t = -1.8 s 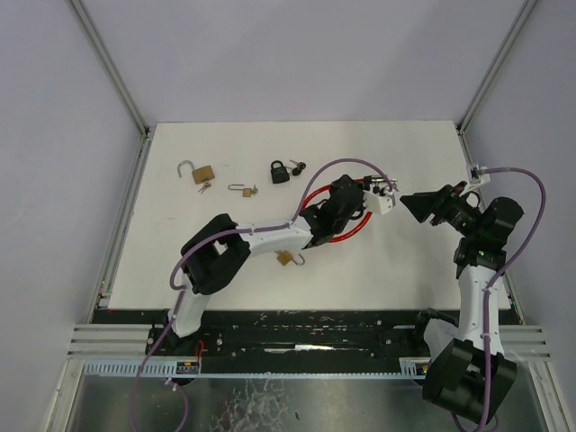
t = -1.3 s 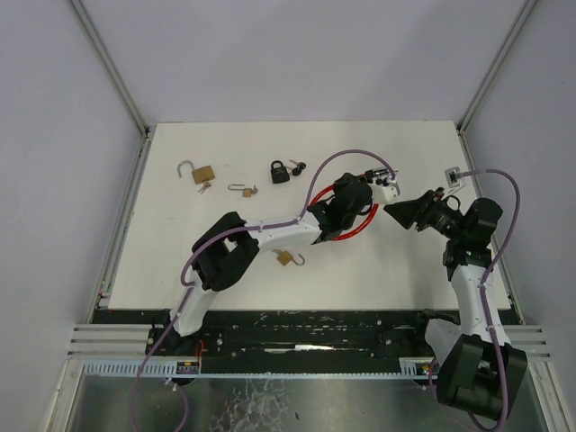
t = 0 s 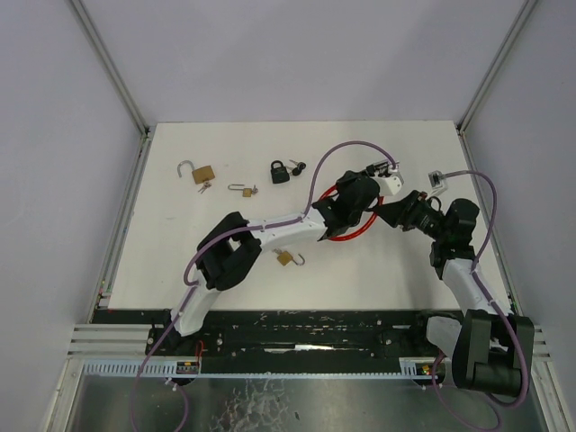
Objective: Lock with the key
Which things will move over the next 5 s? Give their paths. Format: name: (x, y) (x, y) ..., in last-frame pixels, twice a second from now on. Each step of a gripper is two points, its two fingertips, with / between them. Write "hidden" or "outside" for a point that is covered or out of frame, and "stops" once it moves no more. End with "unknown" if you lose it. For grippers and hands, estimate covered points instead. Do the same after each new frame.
red cable lock: (352, 203) (352, 206) (354, 207) (356, 206) (353, 209) (353, 214) (357, 213) (360, 210) (358, 211) stops
silver cable lock keys: (396, 166) (389, 162) (388, 163) (389, 171) (384, 172) (383, 180) (394, 194) (395, 190) (392, 185) (386, 177) (383, 176)
robot's left gripper: (349, 175)/(350, 176) (350, 180)/(351, 181) (353, 185)/(353, 186) (356, 186)/(356, 187) (352, 189)/(352, 190) (349, 195)/(349, 196) (361, 204)/(361, 205) (363, 196)/(363, 197) (360, 194)/(360, 196) (358, 194)/(358, 196) (354, 197)/(354, 199)
robot's right gripper: (372, 207)/(379, 208) (377, 207)/(377, 207) (382, 206)/(382, 206) (384, 209)/(384, 209) (379, 218)/(379, 217) (380, 220)/(380, 219) (383, 218)/(383, 217) (388, 213)/(388, 213) (387, 217)/(387, 217) stops

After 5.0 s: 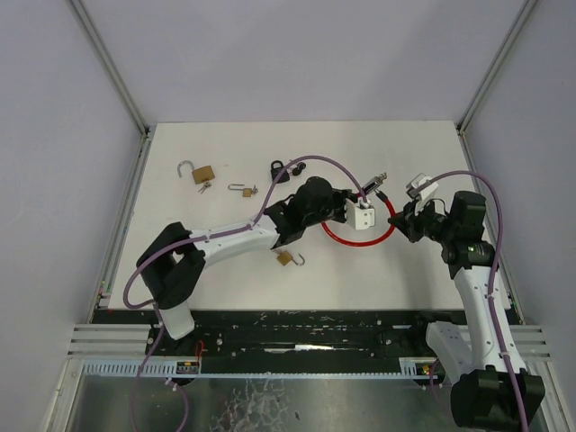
silver cable lock keys: (383, 176) (388, 184) (386, 186) (387, 186) (385, 182) (384, 179) (386, 180) (387, 181) (388, 182) (389, 185) (391, 187)
robot's left gripper: (354, 197)/(354, 199) (358, 203)/(358, 204) (358, 206)/(358, 207) (359, 210)/(358, 211) (360, 206)/(360, 208) (360, 204)/(360, 205) (359, 206)/(359, 207) (360, 208)/(360, 209) (362, 208)/(362, 210) stops
robot's right gripper: (390, 218)/(391, 217) (391, 216)/(391, 216) (386, 215)/(387, 215) (385, 215)/(385, 215) (388, 215)/(388, 215) (385, 220)/(386, 219) (388, 216)/(388, 216) (384, 215)/(384, 215) (380, 213)/(380, 213) stops

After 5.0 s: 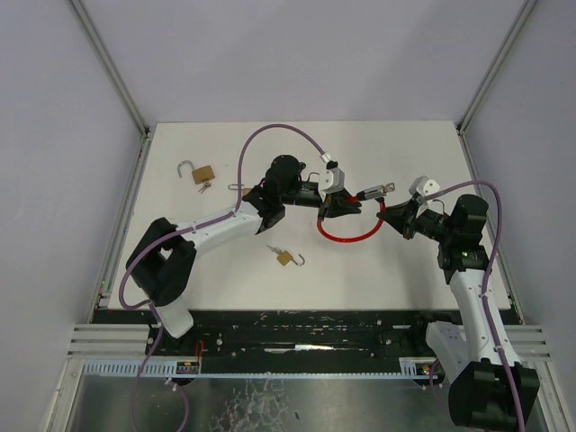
silver cable lock keys: (391, 187) (394, 192) (391, 180) (387, 173) (386, 169) (391, 178) (394, 189) (396, 194) (397, 204) (398, 211) (401, 216)
robot's left gripper: (364, 210)/(364, 213) (365, 211)/(365, 213) (368, 203)/(368, 204) (370, 201)/(370, 202) (368, 199)/(368, 200) (366, 196)/(366, 198) (361, 196)/(361, 197) (359, 195)/(359, 197) (360, 201)/(360, 203) (359, 207)/(359, 208) (361, 209)/(361, 211)
robot's right gripper: (378, 212)/(378, 211) (377, 218)/(378, 218) (387, 220)/(387, 220) (394, 216)/(394, 216) (391, 212)/(391, 211) (389, 210)/(389, 210) (382, 208)/(383, 208) (379, 214)/(379, 214) (374, 223)/(377, 221) (372, 223)/(378, 216) (387, 228)/(394, 214)

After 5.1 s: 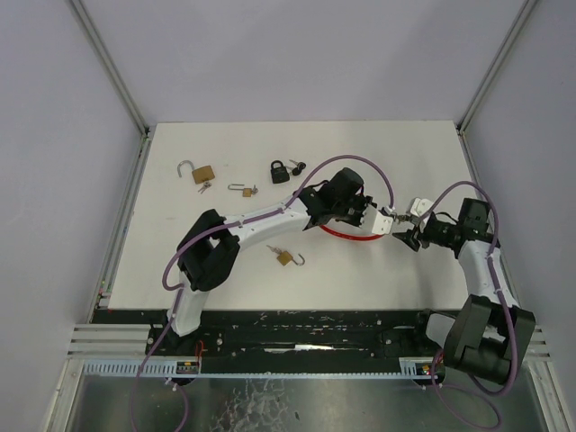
silver cable lock keys: (401, 218) (400, 218) (400, 218) (400, 218) (400, 219) (399, 225) (400, 220) (401, 214) (400, 209) (393, 208) hidden
robot's right gripper: (391, 233)/(399, 218) (413, 225)/(427, 205) (411, 214)/(420, 205) (400, 220)/(405, 215) (399, 219)/(400, 218) (398, 229)/(398, 229) (403, 224)/(403, 224) (403, 225)/(403, 225) (404, 211)/(404, 211) (397, 215)/(397, 215) (404, 192)/(404, 192)

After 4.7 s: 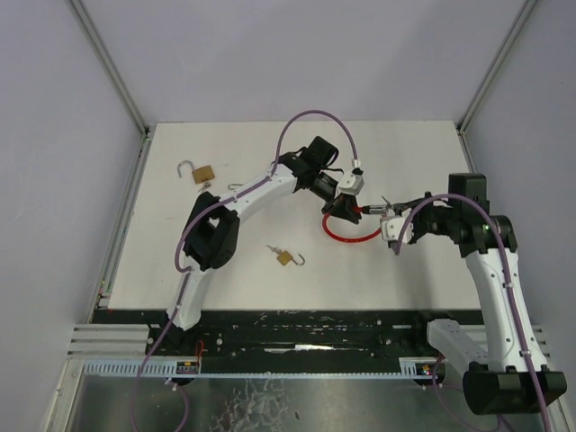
red cable lock: (354, 223) (344, 224) (350, 207) (363, 185) (365, 182) (365, 187) stops
silver cable lock keys: (390, 207) hidden hidden hidden (391, 194) (376, 208) stops
robot's left gripper: (360, 220)/(359, 222) (350, 211)/(349, 212) (355, 191)/(355, 192) (352, 170)/(353, 170) (346, 169)/(353, 168) (327, 158)/(343, 158) (310, 134)/(330, 143) (297, 135)/(319, 139) (266, 159)/(289, 146) (276, 154)/(302, 144) (266, 165)/(288, 157)
robot's right gripper: (395, 208)/(395, 208) (418, 187)/(418, 187) (405, 181)/(405, 181) (394, 193)/(394, 193) (387, 198)/(388, 198) (379, 204)/(383, 204) (386, 187)/(394, 184) (383, 198)/(393, 190) (383, 198)/(393, 190) (382, 203)/(391, 195) (381, 204)/(390, 197)

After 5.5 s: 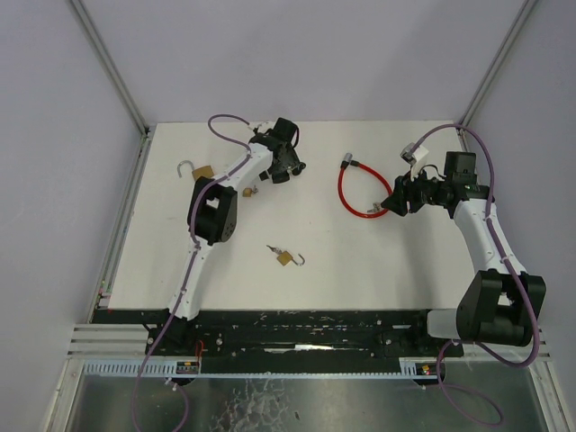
black padlock: (280, 172) (280, 172) (280, 172) (283, 178) (293, 188) (302, 198) (307, 203) stops
robot's left gripper: (268, 176)/(288, 167) (269, 179)/(286, 170) (272, 178)/(285, 172) (272, 185)/(284, 178) (287, 199)/(300, 192) (300, 209)/(313, 204) (292, 205)/(315, 197) (294, 145)/(320, 145) (297, 149)/(313, 155) (298, 155)/(306, 161) (295, 160)/(304, 166)

